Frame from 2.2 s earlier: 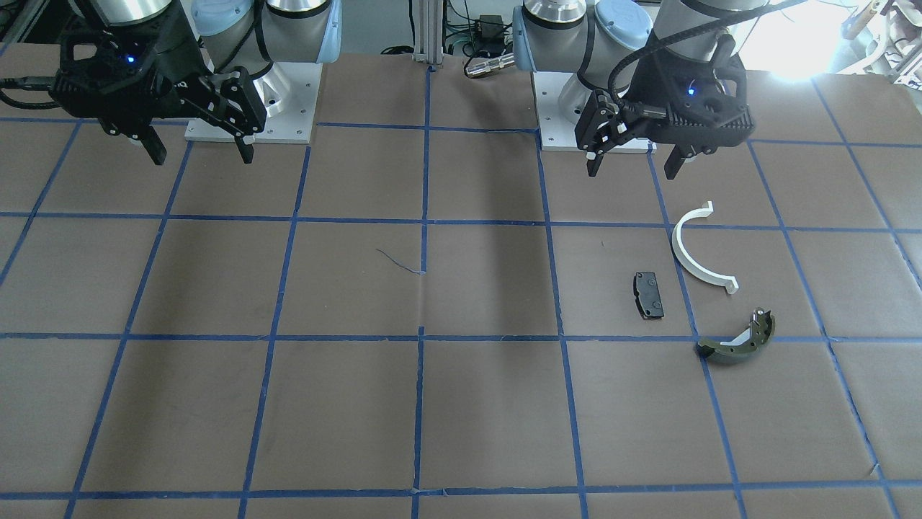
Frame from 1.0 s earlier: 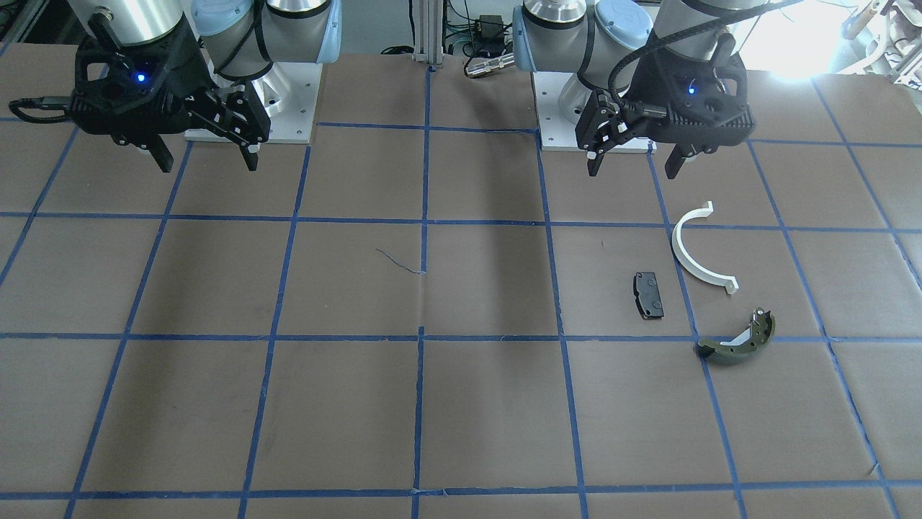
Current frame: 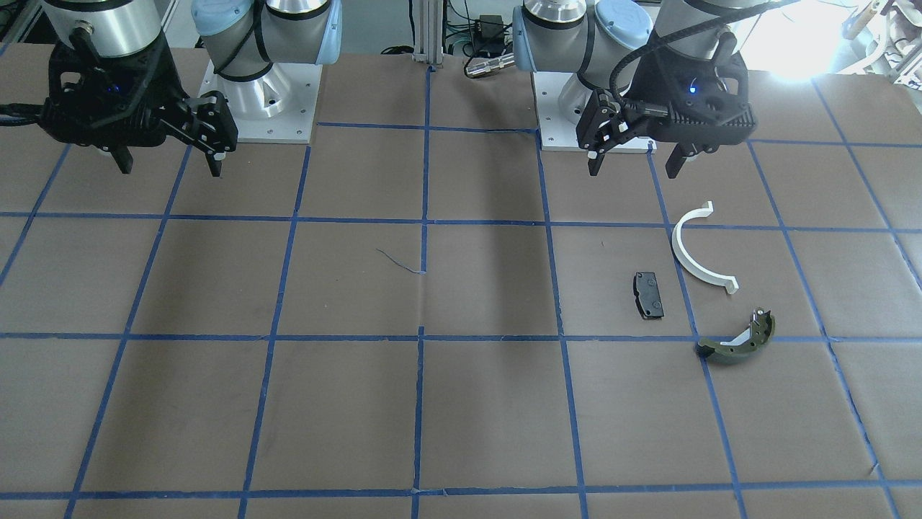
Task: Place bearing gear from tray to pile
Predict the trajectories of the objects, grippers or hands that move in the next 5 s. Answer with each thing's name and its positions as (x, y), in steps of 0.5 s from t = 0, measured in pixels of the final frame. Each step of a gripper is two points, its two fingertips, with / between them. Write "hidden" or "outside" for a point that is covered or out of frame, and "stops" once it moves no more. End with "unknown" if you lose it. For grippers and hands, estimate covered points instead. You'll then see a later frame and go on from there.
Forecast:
robot's right gripper: (210, 175)/(127, 173) (124, 189)/(42, 183) (3, 189)/outside outside outside outside outside outside outside outside outside

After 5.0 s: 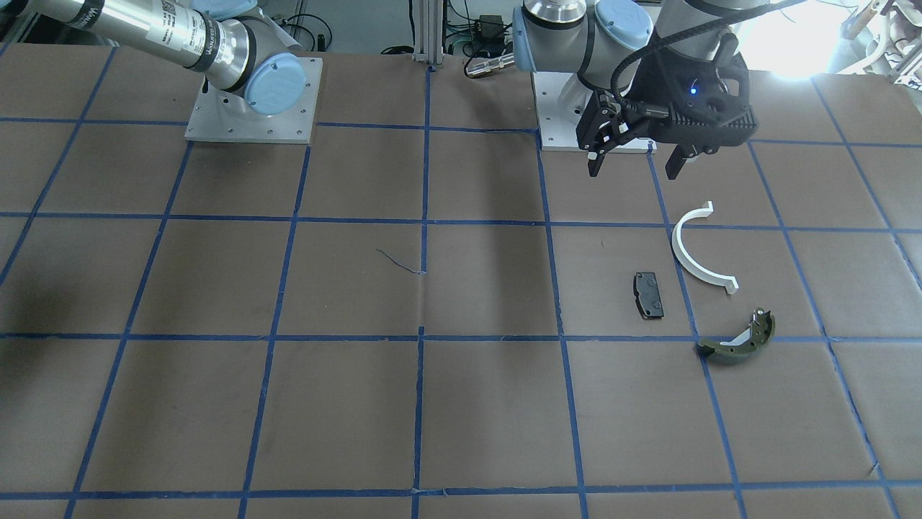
robot's right gripper: outside outside outside outside outside outside (61, 323)/(43, 324) (238, 310)/(222, 309) (370, 281)/(355, 280) (434, 282)/(421, 280) (441, 291)/(412, 288)

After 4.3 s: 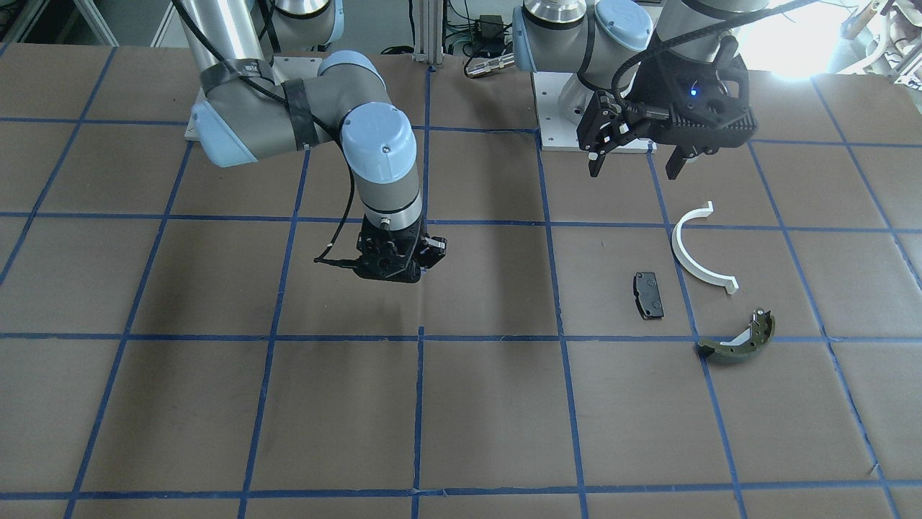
robot's left gripper: (665, 176)/(594, 175) (665, 176)/(595, 174) (663, 177)/(593, 175) (639, 222)/(574, 224) (565, 271)/(509, 275) (511, 292)/(459, 298) (477, 308)/(427, 313) (470, 310)/(420, 314) (468, 311)/(419, 314) (462, 310)/(413, 311) (453, 314)/(417, 314)
robot's right gripper: (415, 276)/(401, 274) (440, 288)/(426, 286) (404, 293)/(354, 290) (235, 288)/(168, 294) (67, 257)/outside outside outside outside outside outside outside

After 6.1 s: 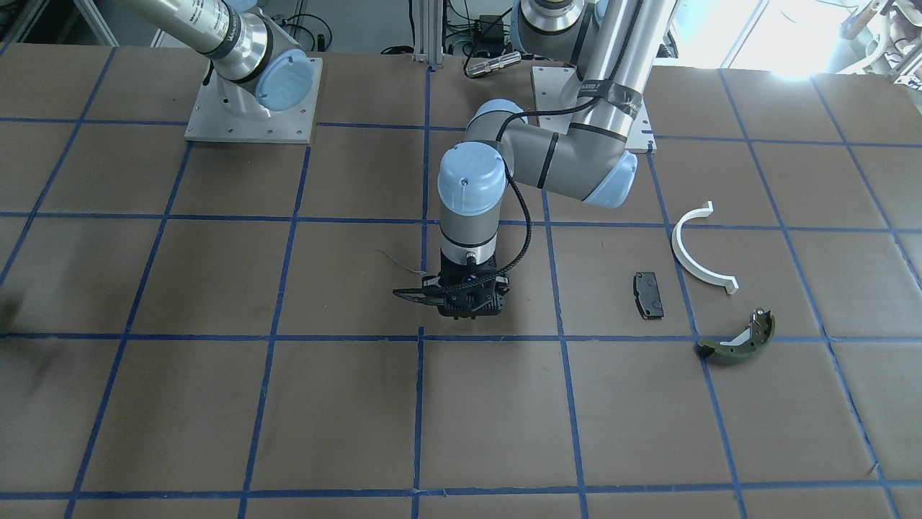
robot's left gripper: (472, 320)/(458, 321) (536, 314)/(523, 315) (605, 309)/(592, 310) (671, 307)/(657, 308) (693, 300)/(680, 301) (692, 300)/(680, 301) (706, 299)/(668, 300) (703, 297)/(653, 299) (689, 288)/(635, 291) (677, 240)/(617, 244) (651, 198)/(585, 200)
robot's right gripper: outside outside outside outside outside outside outside outside outside (169, 327)/(154, 334) (346, 301)/(333, 305)

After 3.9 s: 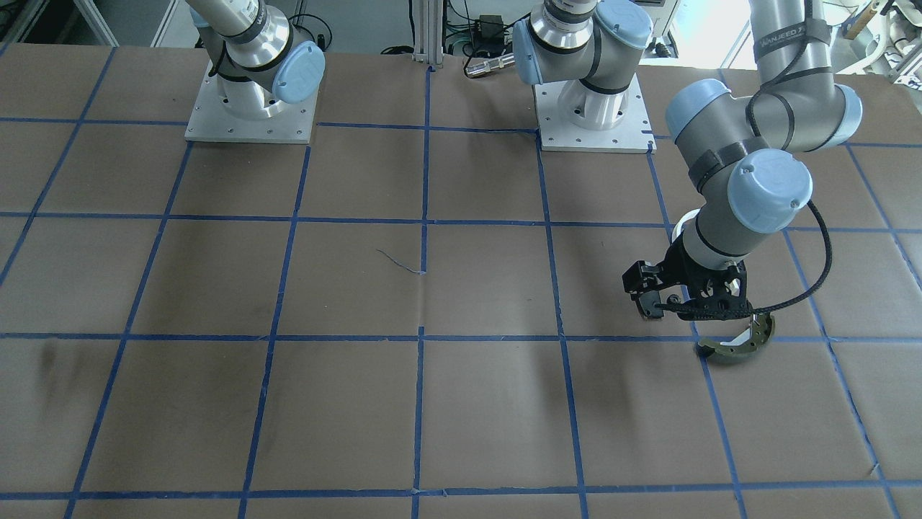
robot's left gripper: (689, 293)/(636, 296) (686, 252)/(627, 257) (654, 210)/(589, 212) (647, 184)/(580, 185) (635, 181)/(569, 183) (643, 186)/(576, 189) (633, 198)/(568, 201) (585, 256)/(528, 259) (515, 277)/(463, 283) (473, 289)/(423, 293) (468, 292)/(419, 295)
robot's right gripper: outside (118, 327)/(103, 336) (307, 311)/(294, 316) (418, 275)/(406, 278) (443, 272)/(430, 275) (430, 291)/(380, 303) (326, 287)/(258, 307) (273, 213)/(189, 231) (249, 199)/(162, 208) (225, 198)/(141, 200) (219, 199)/(137, 197)

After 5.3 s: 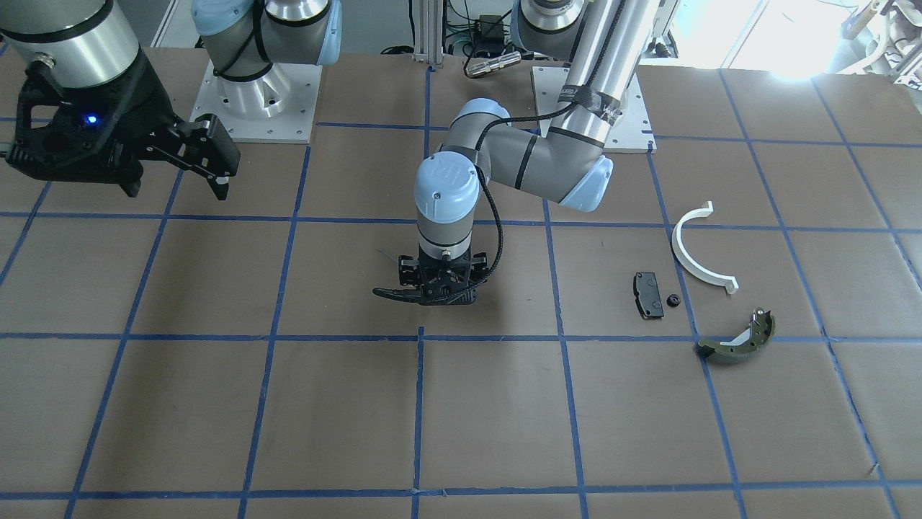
robot's left gripper: (466, 293)/(420, 295) (454, 296)/(432, 297) (446, 297)/(436, 298) (446, 298)/(438, 299) (474, 303)/(467, 303) (565, 305)/(557, 305) (647, 302)/(640, 302) (679, 280)/(673, 279) (687, 277)/(681, 277) (682, 277)/(674, 276) (698, 277)/(664, 275)
robot's right gripper: (219, 197)/(136, 195) (223, 192)/(140, 191) (223, 192)/(141, 191) (224, 191)/(141, 190) (226, 190)/(143, 189) (227, 187)/(146, 186) stops

